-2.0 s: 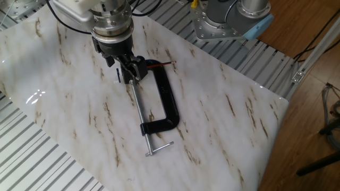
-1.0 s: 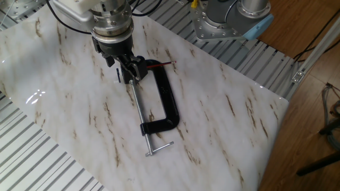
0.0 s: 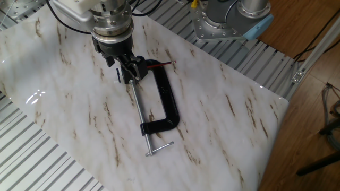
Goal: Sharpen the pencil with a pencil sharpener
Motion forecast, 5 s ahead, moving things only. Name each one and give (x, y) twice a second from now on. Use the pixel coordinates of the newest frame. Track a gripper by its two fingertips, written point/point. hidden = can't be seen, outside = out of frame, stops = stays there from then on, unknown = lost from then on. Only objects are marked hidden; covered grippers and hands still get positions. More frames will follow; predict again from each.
gripper: (136, 78)/(113, 63) (125, 75)/(125, 75) (125, 78)/(125, 78) (125, 78)/(124, 77) (124, 76)/(124, 76) (122, 75)/(122, 75) (120, 74)/(120, 74) (117, 70)/(117, 70) (112, 69)/(110, 68) (105, 83)/(97, 79) (106, 91)/(99, 87)

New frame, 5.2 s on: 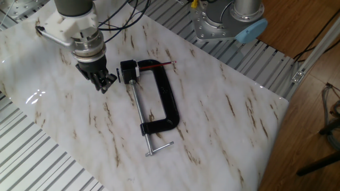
gripper: (106, 91)/(100, 89) (103, 89)/(99, 86) (105, 89)/(101, 85) (105, 91)/(102, 87) (104, 89)/(103, 88) (104, 94)/(99, 90) (106, 89)/(101, 86) (106, 83)/(105, 83) (103, 82)/(103, 82) (97, 83)/(97, 83) (100, 88)/(99, 85)

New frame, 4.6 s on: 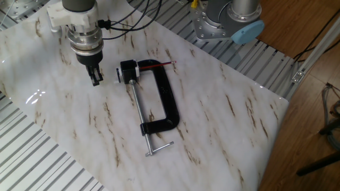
gripper: (97, 84)/(97, 84) (101, 89)/(100, 86) (104, 89)/(102, 84) (108, 85)/(106, 80) (116, 80)/(113, 75) (116, 79)/(113, 74) (113, 82)/(109, 77) (111, 84)/(108, 80) (113, 84)/(111, 81) (112, 84)/(110, 81) (113, 87)/(108, 81)

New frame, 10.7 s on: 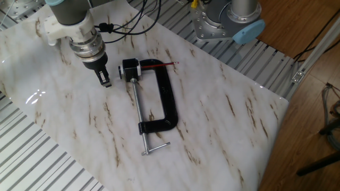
gripper: (110, 86)/(107, 80) (112, 85)/(109, 78) (115, 83)/(112, 77) (117, 81)/(115, 76) (117, 77)/(117, 77) (116, 75)/(116, 75) (115, 71)/(115, 71) (115, 68)/(115, 68) (114, 66)/(114, 66) (113, 65)/(113, 65) (112, 63)/(112, 62)

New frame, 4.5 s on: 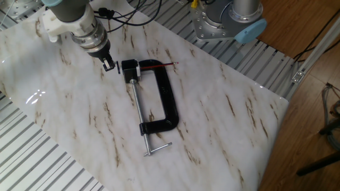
gripper: (113, 65)/(113, 65) (112, 63)/(112, 62) (113, 64)/(113, 64) (110, 64)/(110, 64) (110, 65)/(110, 65) (108, 65)/(108, 65) (110, 66)/(110, 66) (110, 68)/(110, 67) (110, 71)/(109, 71) stops

